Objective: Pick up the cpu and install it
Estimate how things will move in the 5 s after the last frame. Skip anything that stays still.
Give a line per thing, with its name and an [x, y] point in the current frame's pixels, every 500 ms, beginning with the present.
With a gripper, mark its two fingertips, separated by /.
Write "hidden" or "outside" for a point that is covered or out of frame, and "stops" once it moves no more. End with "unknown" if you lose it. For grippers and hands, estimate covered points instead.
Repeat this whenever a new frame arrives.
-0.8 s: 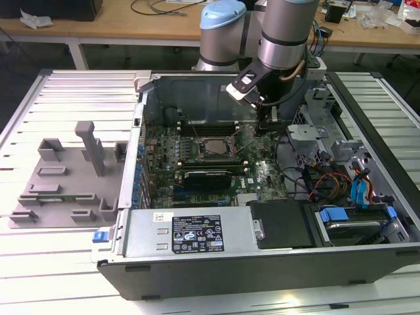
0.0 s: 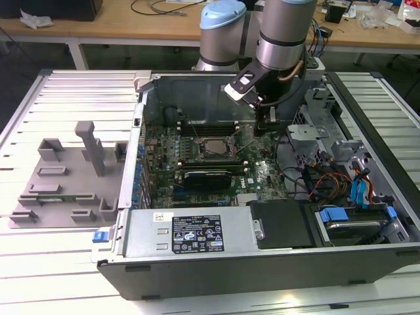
metal CPU socket retention bracket: [242, 138] [241, 138] [238, 136] [235, 135] [229, 138] [218, 145] stops
gripper: [259, 134]/[259, 134] [256, 134]/[256, 134] [252, 134]/[252, 134] [247, 134]/[247, 134] [243, 134]/[243, 134] [235, 134]/[235, 133] [228, 133]/[228, 133] [223, 134]/[223, 134] stops

